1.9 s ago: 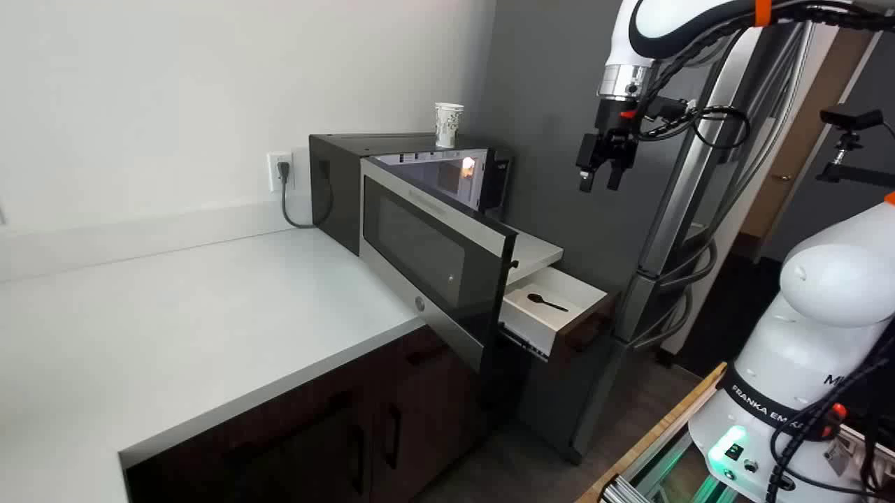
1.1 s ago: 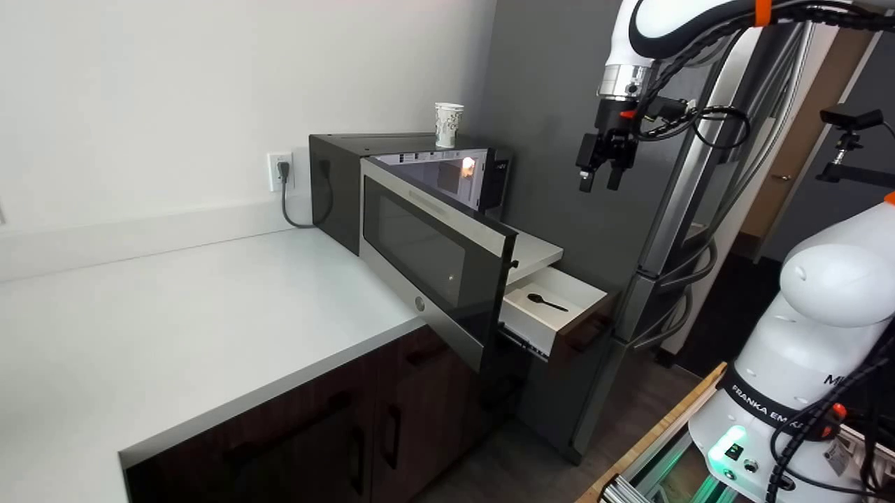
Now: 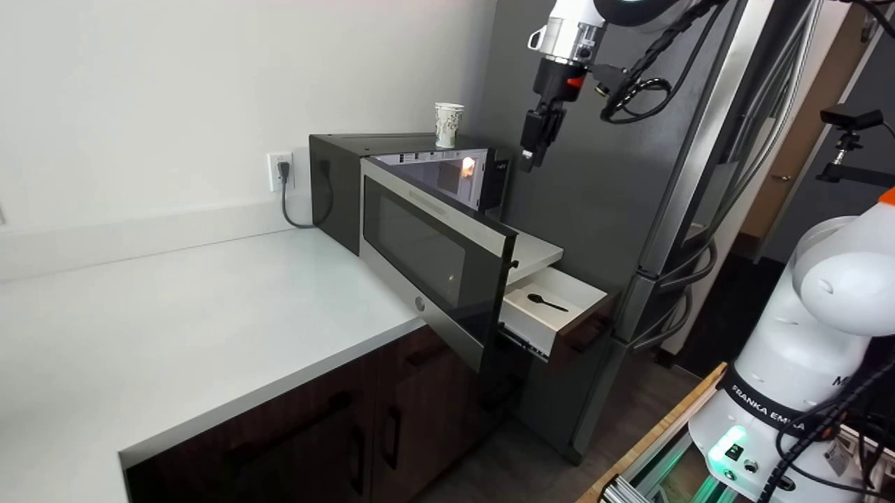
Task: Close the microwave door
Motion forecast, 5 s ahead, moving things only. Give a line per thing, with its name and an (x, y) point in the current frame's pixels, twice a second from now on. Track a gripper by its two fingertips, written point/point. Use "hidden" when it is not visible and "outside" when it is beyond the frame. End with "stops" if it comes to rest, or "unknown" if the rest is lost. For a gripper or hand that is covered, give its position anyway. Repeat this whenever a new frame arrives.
stainless steel microwave door: (427, 253) (427, 253) (427, 253) (428, 253) (433, 252) (445, 246) (456, 236) (460, 229) (460, 225) (459, 221) (455, 216)
gripper: (535, 164)/(526, 170) (476, 176)/(476, 177) (445, 195)/(445, 195) (444, 205)/(444, 205) (450, 208)/(450, 208) (469, 203)/(469, 204) (504, 202)/(504, 202) (534, 197)/(534, 198) (544, 197)/(543, 197) (539, 192)/(539, 193) (532, 186)/(532, 187)

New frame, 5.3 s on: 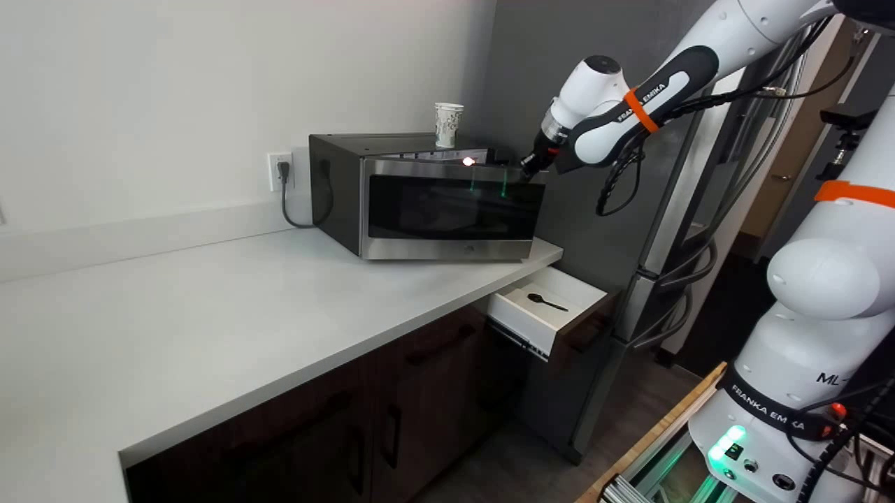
stainless steel microwave door: (452, 212) (444, 207) (441, 205) stops
gripper: (525, 180)/(525, 180) (523, 177)/(523, 177) (517, 175)/(517, 175) (506, 174)/(506, 174) (504, 169)/(504, 169) (496, 170)/(496, 170) (493, 168)/(493, 168) (485, 166)/(485, 166) (482, 166)/(482, 166) (482, 166)/(482, 166) (496, 166)/(487, 169)

